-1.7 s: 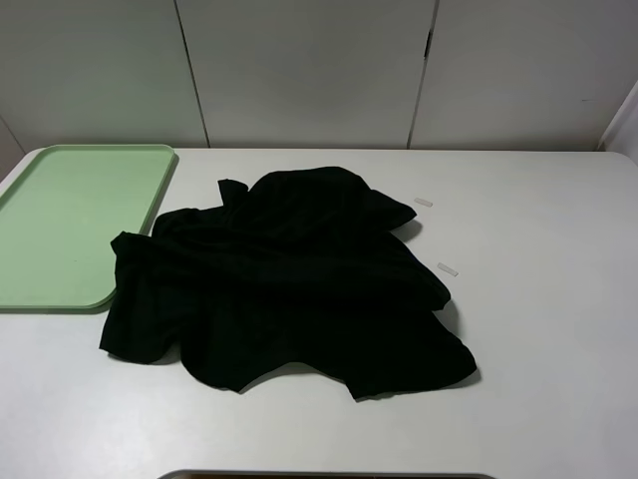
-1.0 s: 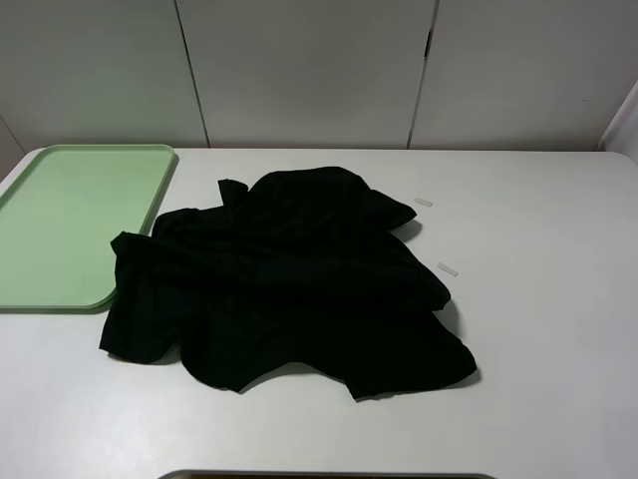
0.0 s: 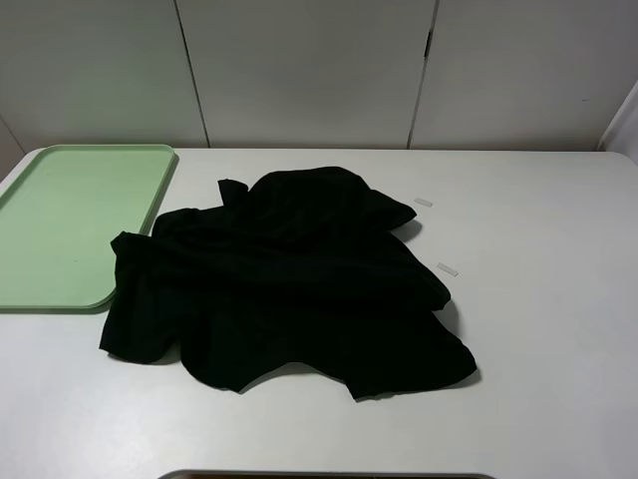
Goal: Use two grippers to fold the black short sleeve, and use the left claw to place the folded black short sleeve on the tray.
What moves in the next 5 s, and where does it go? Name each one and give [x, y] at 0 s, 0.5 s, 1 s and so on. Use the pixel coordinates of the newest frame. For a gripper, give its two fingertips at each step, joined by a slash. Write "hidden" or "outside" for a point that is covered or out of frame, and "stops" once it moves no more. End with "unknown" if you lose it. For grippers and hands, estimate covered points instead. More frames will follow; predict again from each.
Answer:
left gripper: outside outside outside [97, 297]/[104, 285] [117, 288]/[123, 276] [122, 277]/[126, 263] [125, 271]/[129, 258] [129, 264]/[132, 251] [129, 264]/[132, 251] [130, 261]/[133, 249] [133, 254]/[136, 242]
right gripper: outside outside outside [481, 282]/[488, 295] [423, 294]/[431, 308] [375, 309]/[387, 325] [379, 297]/[395, 321] [388, 297]/[404, 326] [409, 288]/[424, 317] [421, 285]/[436, 317] [421, 288]/[438, 327]

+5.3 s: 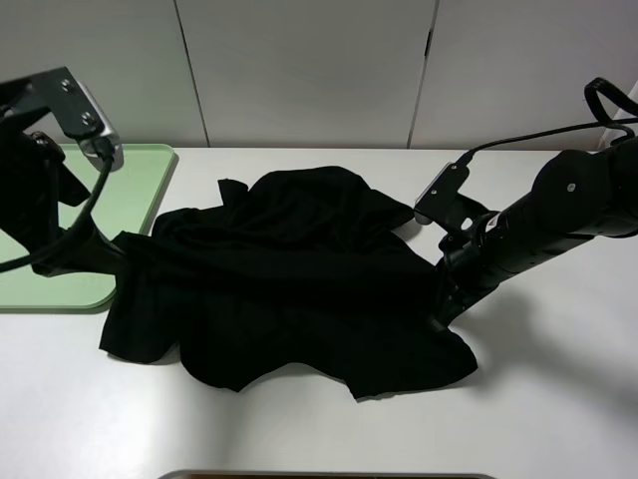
black short-sleeve shirt: [291, 284] [291, 284] [291, 284] [291, 284] [292, 282] [296, 268] [300, 202] [328, 150] [309, 182] [308, 210] [311, 220]
left gripper: [124, 269]/[129, 256] [126, 261]/[144, 247] [129, 261]/[148, 249] [131, 268]/[143, 261] [134, 266]/[140, 263] [144, 221]/[150, 217] [131, 140]/[137, 134] outside [108, 77]/[115, 73] [131, 147]/[138, 144] [145, 180]/[152, 177]
right gripper: [421, 288]/[438, 327] [420, 292]/[434, 325] [420, 293]/[433, 323] [420, 293]/[433, 323] [420, 287]/[434, 319] [425, 248]/[443, 293] [477, 148]/[502, 229] outside [494, 30]/[522, 97] [465, 108]/[486, 160] [455, 140]/[479, 185]

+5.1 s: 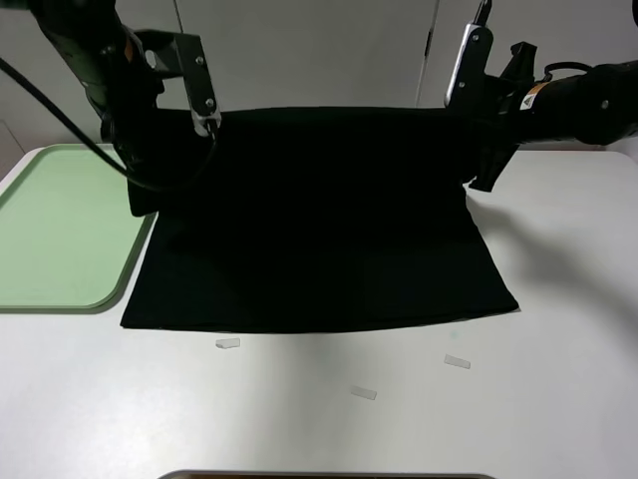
black short-sleeve shirt: [311, 221] [317, 262] [316, 266] [311, 271] stops
left gripper: [147, 184]/[154, 181] [84, 285]/[127, 273] [39, 302]/[82, 293] [33, 294]/[69, 299] [58, 230]/[88, 223] [86, 175]/[94, 162] outside outside outside outside outside
right gripper: [455, 143]/[480, 188] [476, 222]/[503, 259] [485, 265]/[512, 275] [504, 306]/[536, 296] [523, 234]/[547, 234] [535, 145]/[544, 158] [534, 97]/[541, 116] [516, 97]/[521, 118] [511, 112]/[517, 134] [507, 128]/[513, 149] [504, 149]/[511, 172]

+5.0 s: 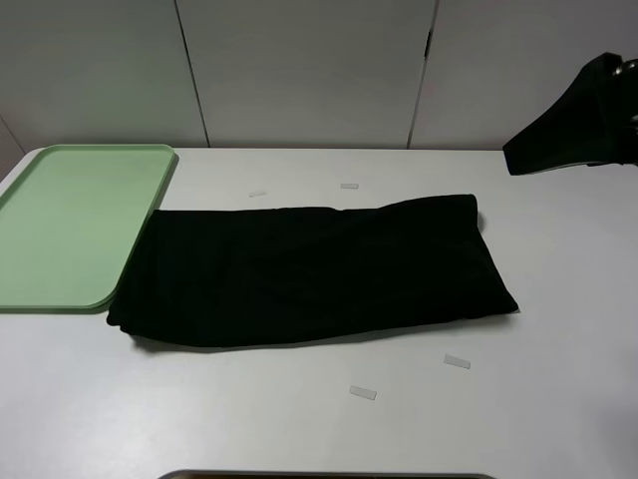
black short-sleeve shirt: [311, 271] [311, 271] [311, 271] [311, 271] [311, 271] [311, 271] [311, 271] [311, 271] [311, 271] [312, 272] [326, 272]
right gripper: [504, 149]/[511, 172] [506, 159]/[589, 167] [471, 183]/[549, 190] [466, 201]/[537, 204] [478, 203]/[546, 208] [491, 206]/[556, 213] [480, 210]/[538, 224] [463, 215]/[513, 239] [445, 219]/[488, 245] [432, 225]/[470, 245] [435, 230]/[467, 244]

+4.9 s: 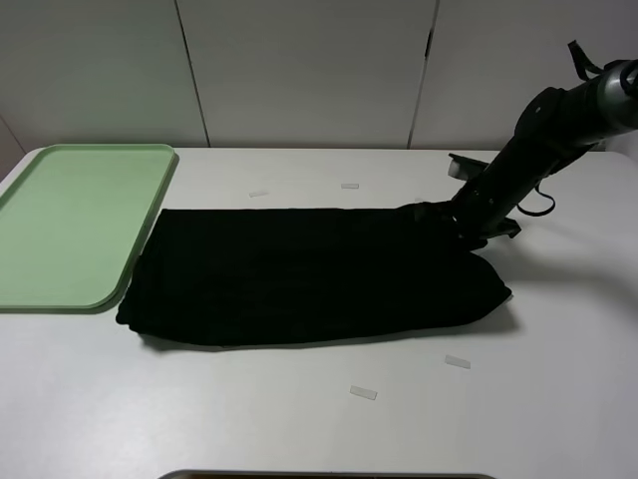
black short-sleeve shirt: [313, 273] [395, 267] [377, 272] [357, 275] [347, 276] [347, 276] [347, 276] [347, 276] [347, 276] [347, 276] [337, 280]
right gripper: [425, 233]/[458, 247] [491, 218]/[514, 228] [432, 216]/[462, 226] [391, 218]/[430, 230] [342, 211]/[376, 227] [369, 208]/[383, 217] [367, 207]/[382, 216] [416, 196]/[437, 200] [457, 207]/[482, 211] [430, 223]/[458, 234] [413, 213]/[434, 230]

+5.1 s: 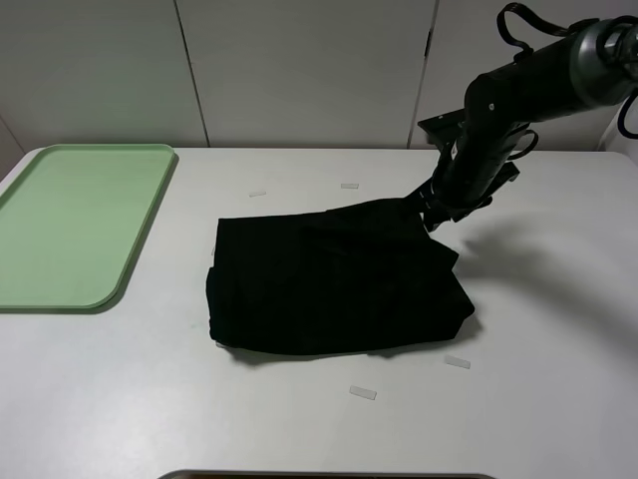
right gripper: [411, 211]/[431, 229] [393, 230]/[438, 240] [337, 245]/[387, 257] [359, 197]/[387, 207] [453, 104]/[474, 104] [597, 20]/[603, 34] outside outside outside outside outside

